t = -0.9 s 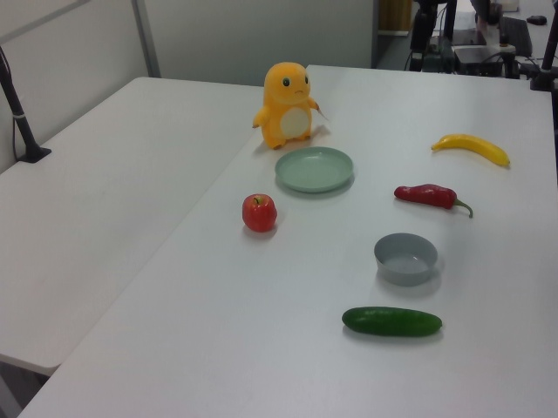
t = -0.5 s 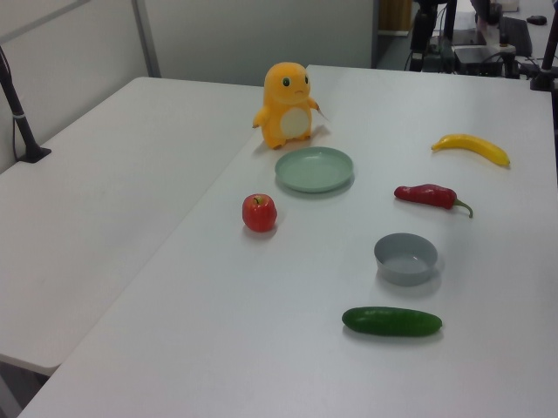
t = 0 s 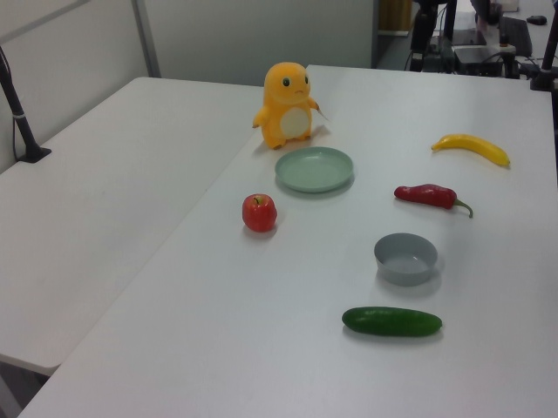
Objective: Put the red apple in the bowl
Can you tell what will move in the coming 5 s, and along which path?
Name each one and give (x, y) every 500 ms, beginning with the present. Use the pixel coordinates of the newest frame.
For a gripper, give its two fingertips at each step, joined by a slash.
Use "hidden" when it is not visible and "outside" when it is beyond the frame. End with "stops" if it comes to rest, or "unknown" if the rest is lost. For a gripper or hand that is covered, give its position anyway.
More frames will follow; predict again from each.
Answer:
gripper: (421, 57)/(415, 71) (421, 55)/(416, 69) (396, 45)/(391, 59) (342, 71)/(335, 84) (305, 111)/(295, 125) (289, 151)/(278, 170) (278, 171)/(265, 192) (270, 186)/(257, 208) (267, 193)/(254, 217) (264, 201)/(254, 225) (262, 202)/(254, 223)

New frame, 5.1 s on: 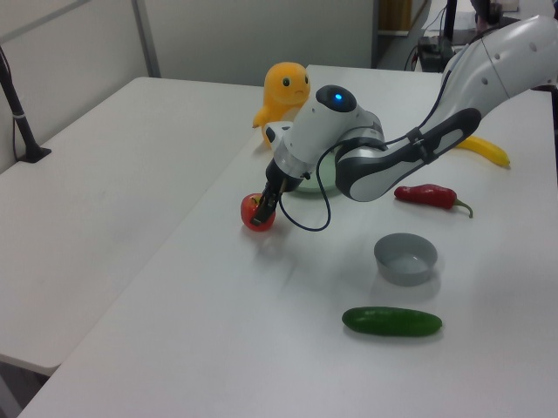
red apple: (258, 212) (255, 171) (290, 112) (356, 103) (418, 116) (440, 154) (431, 197) (410, 232) (408, 246) (415, 255) (415, 255)
gripper: (262, 202)/(254, 223) (259, 159)/(249, 179) (298, 103)/(285, 118) (354, 90)/(341, 104) (426, 99)/(423, 113) (445, 146)/(449, 160) (431, 195)/(436, 214) (409, 221)/(412, 240) (407, 234)/(410, 254) (408, 228)/(409, 252) (415, 129)/(411, 148)

